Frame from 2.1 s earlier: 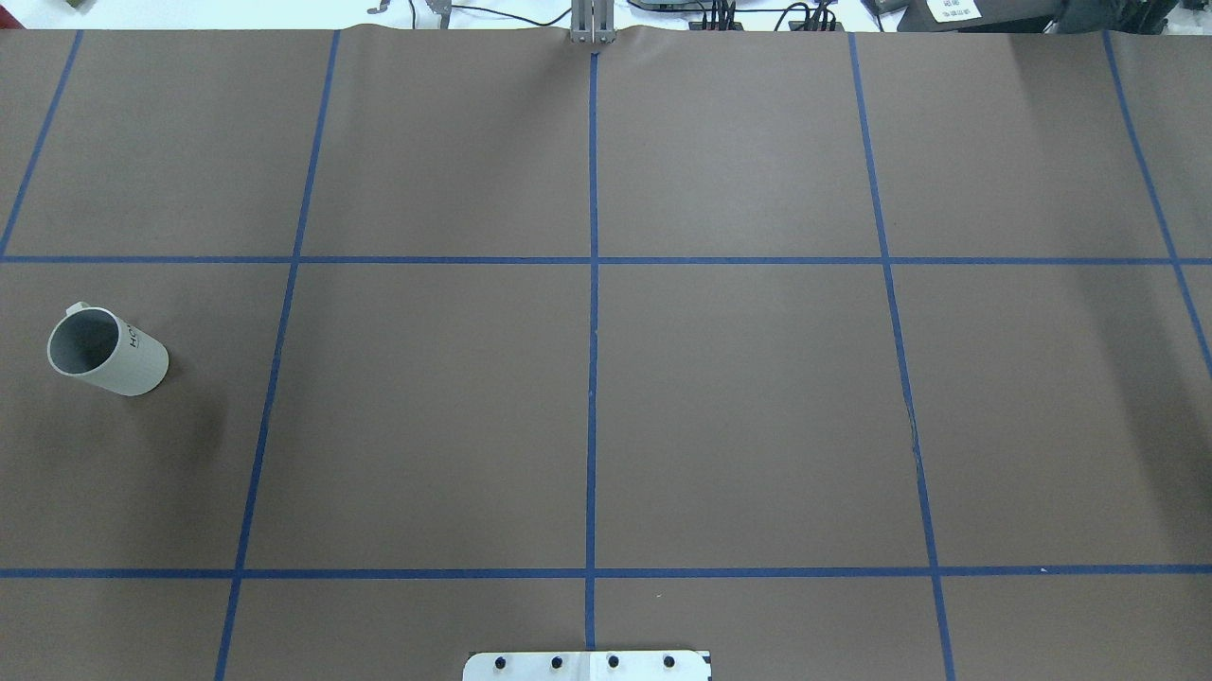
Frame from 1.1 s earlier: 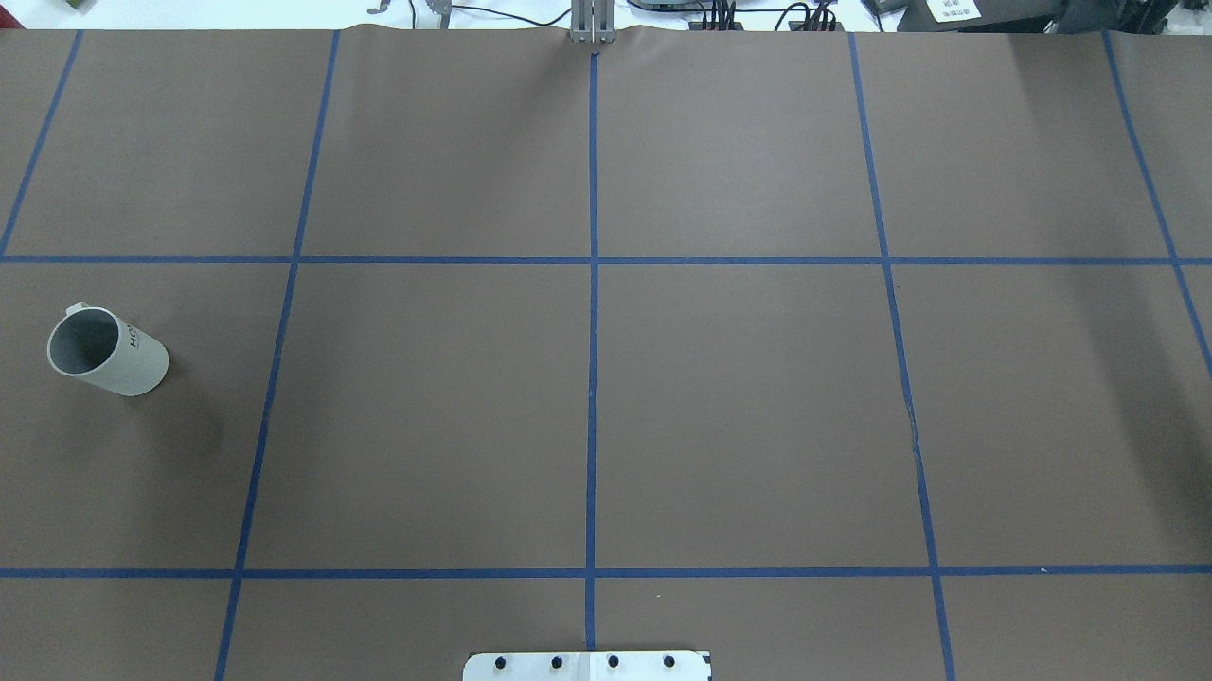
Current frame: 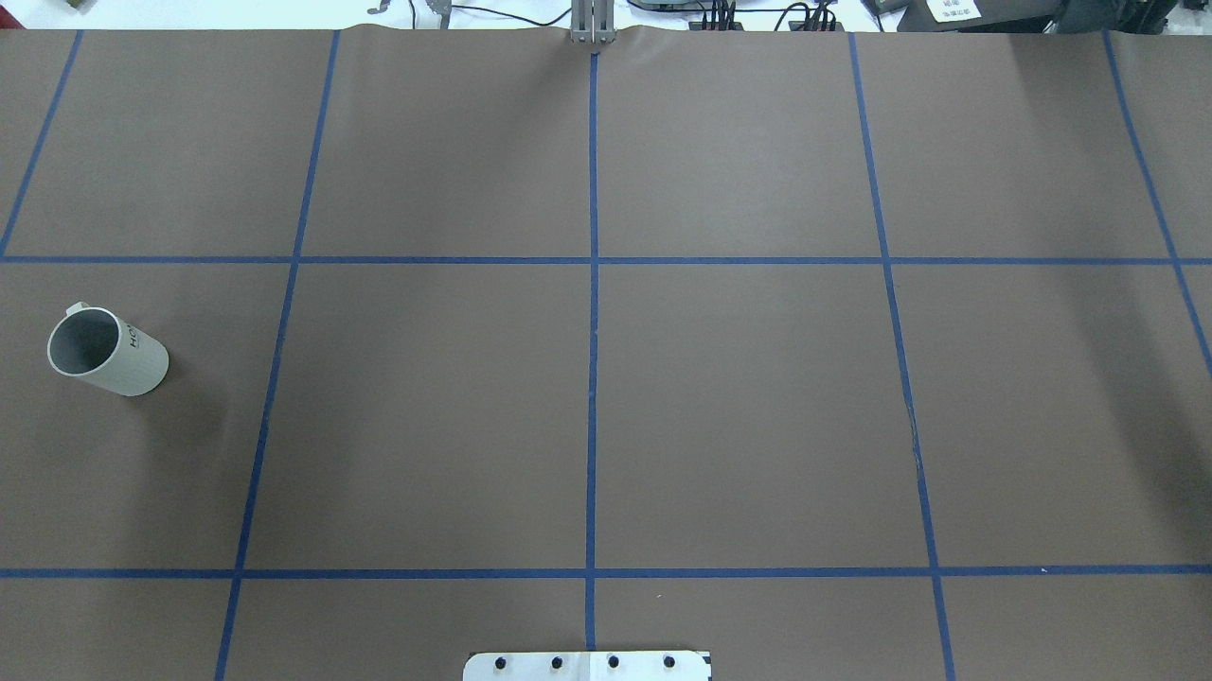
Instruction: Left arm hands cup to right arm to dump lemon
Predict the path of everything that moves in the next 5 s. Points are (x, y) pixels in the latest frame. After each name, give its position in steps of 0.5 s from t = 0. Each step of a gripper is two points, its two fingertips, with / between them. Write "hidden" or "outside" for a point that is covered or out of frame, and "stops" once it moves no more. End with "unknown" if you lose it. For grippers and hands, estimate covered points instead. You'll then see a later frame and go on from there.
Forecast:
white mug: (108, 352) (108, 352) (108, 352) (108, 352) (113, 341) (120, 325) (132, 302) (177, 248) (233, 193) (327, 143) (458, 112)
robot's left gripper: outside outside/(54, 319) (7, 333)/(84, 333) (28, 331)/(98, 332) (61, 332)/(90, 333) (68, 329)/(72, 329) (86, 298)/(90, 298) (130, 241)/(134, 241) (186, 189)/(190, 188) (284, 139)/(288, 138) (420, 113)/(424, 111)
robot's right gripper: outside outside outside outside outside outside outside outside (1184, 140)/outside (1091, 110)/(1147, 75) (900, 109)/(957, 71)

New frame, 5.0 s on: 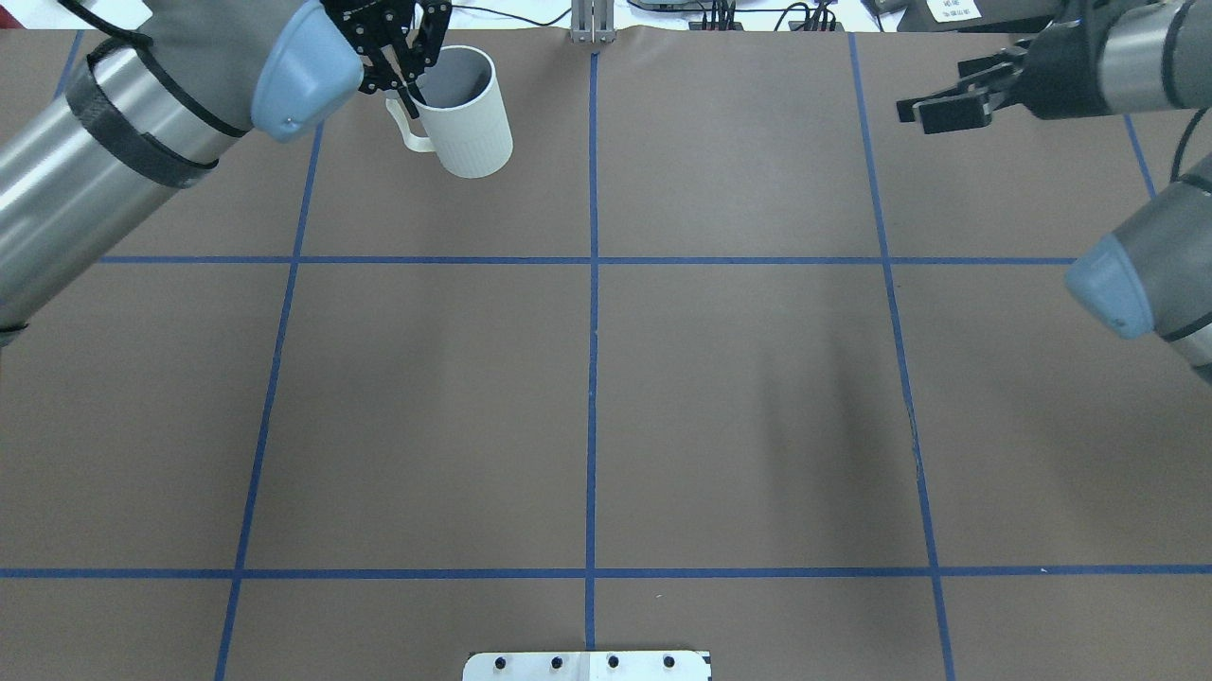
white mug: (460, 112) (506, 128) (552, 145) (598, 162) (634, 180) (662, 189) (676, 195) (680, 200) (683, 205) (694, 200) (716, 179)
robot's left gripper: (421, 113)/(425, 111) (478, 103)/(481, 102) (511, 111)/(514, 109) (553, 160)/(557, 158) (589, 180)/(593, 178) (615, 189)/(619, 187) (629, 194)/(633, 192) (643, 190)/(647, 188) (643, 190)/(647, 188) (616, 197)/(669, 168) (586, 187)/(676, 137)
robot's right gripper: (897, 109)/(954, 71) (739, 153)/(794, 103) (666, 205)/(722, 148) (654, 222)/(710, 163) (654, 224)/(709, 165) (652, 227)/(707, 169) (648, 233)/(702, 175) (647, 234)/(702, 175) (648, 232)/(702, 175) (648, 233)/(697, 182) (657, 228)/(706, 179)

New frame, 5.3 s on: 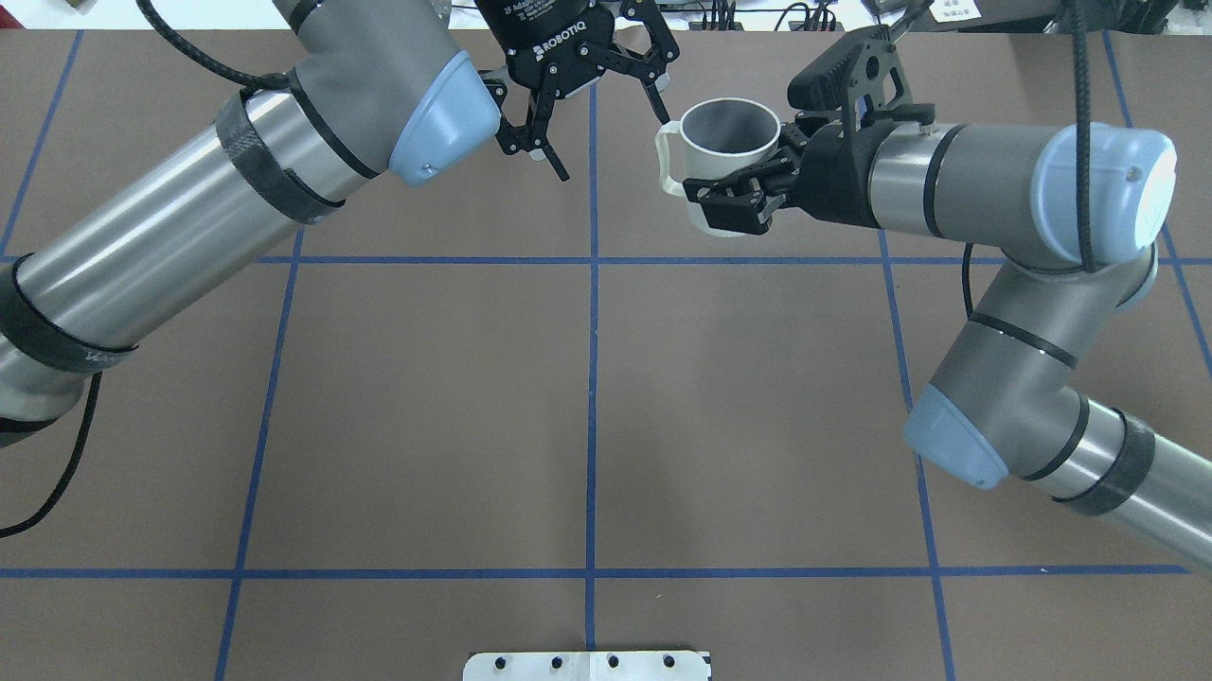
white mug: (729, 166) (936, 73) (1120, 77) (1206, 112) hidden hidden hidden hidden hidden hidden hidden
robot's left gripper: (569, 172)/(659, 120) (540, 156)/(627, 103) (528, 142)/(614, 87) (524, 136)/(611, 81) (515, 131)/(603, 75) (508, 124)/(595, 67) stops
robot's right gripper: (690, 188)/(742, 142) (868, 60)/(931, 25) (1153, 58)/outside outside outside outside outside outside outside outside outside

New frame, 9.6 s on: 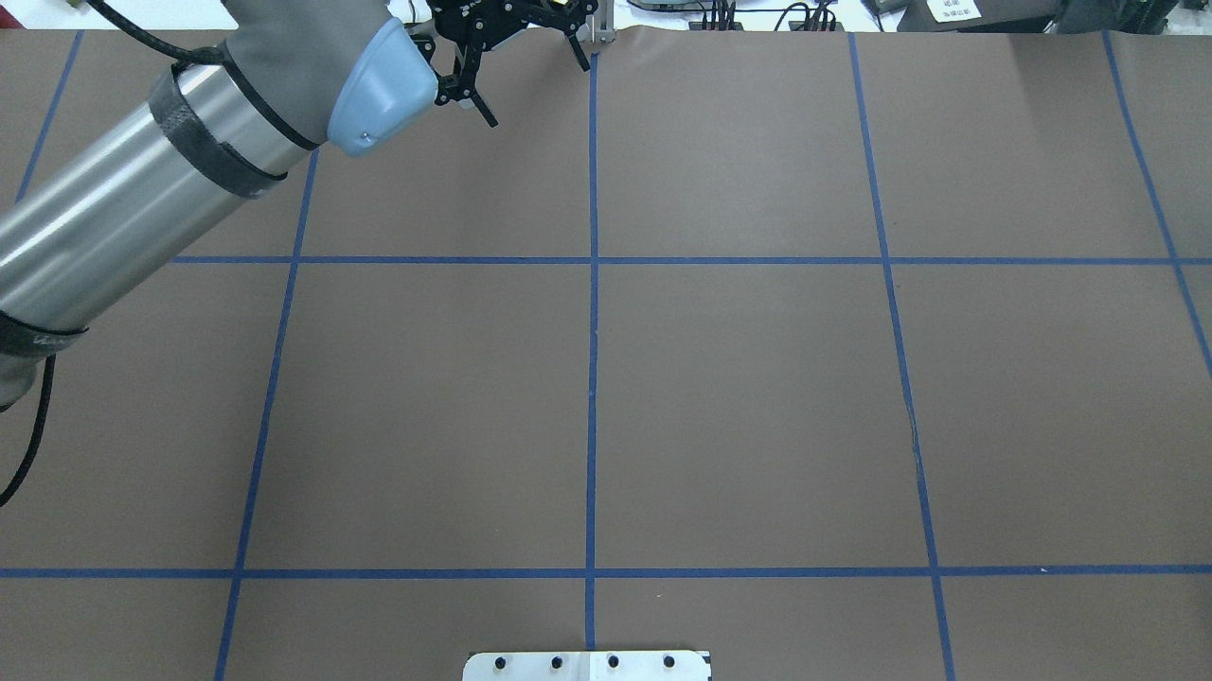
white mug: hidden hidden hidden hidden hidden hidden hidden hidden (1208, 74) (1113, 101) (968, 143)
robot's left gripper: (497, 119)/(580, 68) (499, 122)/(582, 72) (499, 123)/(582, 73) (497, 127)/(578, 77) (494, 130)/(575, 81) (490, 133)/(571, 84) (476, 145)/(554, 97) (464, 141)/(543, 93) (458, 126)/(538, 77) (454, 119)/(535, 69) (448, 110)/(528, 59)
robot's right gripper: outside outside outside outside outside outside outside outside outside (1118, 93)/(1174, 83) (931, 149)/(988, 126)

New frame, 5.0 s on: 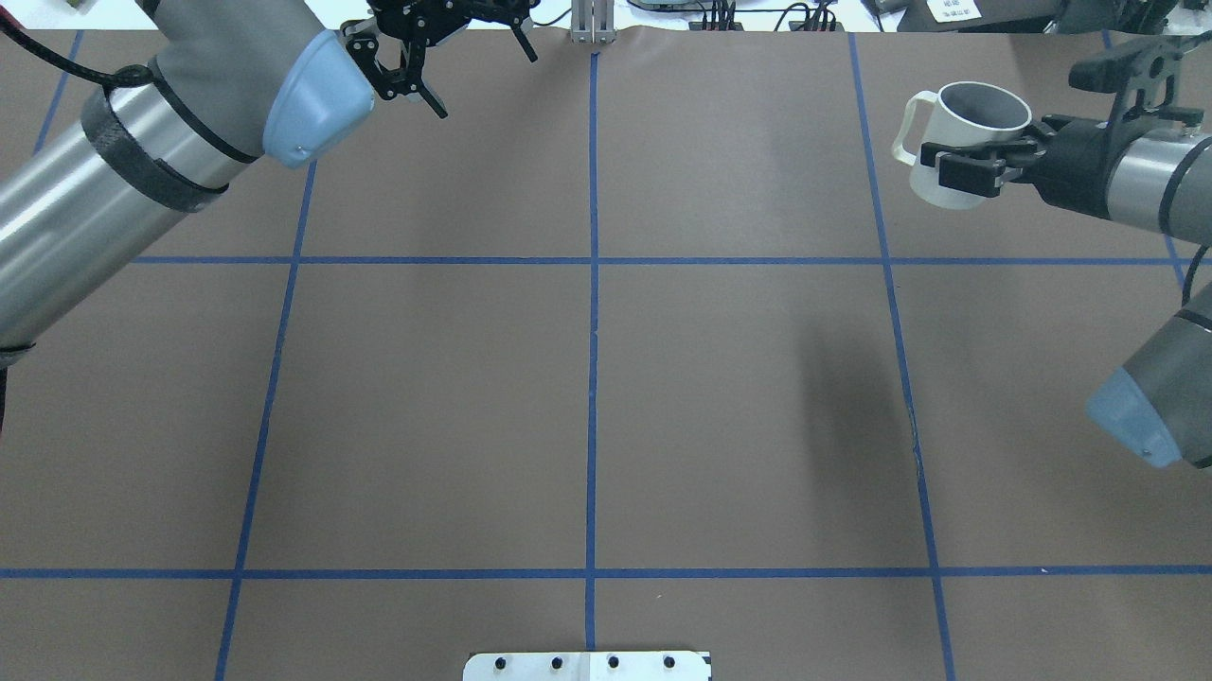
white mug: (966, 144) (884, 164) (817, 189) (774, 226) (725, 263) (698, 279) (688, 276) (678, 273) stops
robot's left gripper: (448, 110)/(528, 59) (450, 110)/(531, 59) (465, 109)/(547, 57) (491, 124)/(576, 74) (511, 149)/(596, 102) (539, 192)/(624, 149) (556, 221)/(642, 181) (583, 248)/(657, 216) (601, 261)/(664, 235) (615, 263)/(664, 243) (625, 267)/(662, 252)
robot's right gripper: (929, 149)/(987, 126) (845, 169)/(900, 142) (776, 206)/(836, 173) (738, 245)/(797, 201) (697, 288)/(755, 241) (668, 303)/(726, 254) (655, 299)/(714, 249) stops

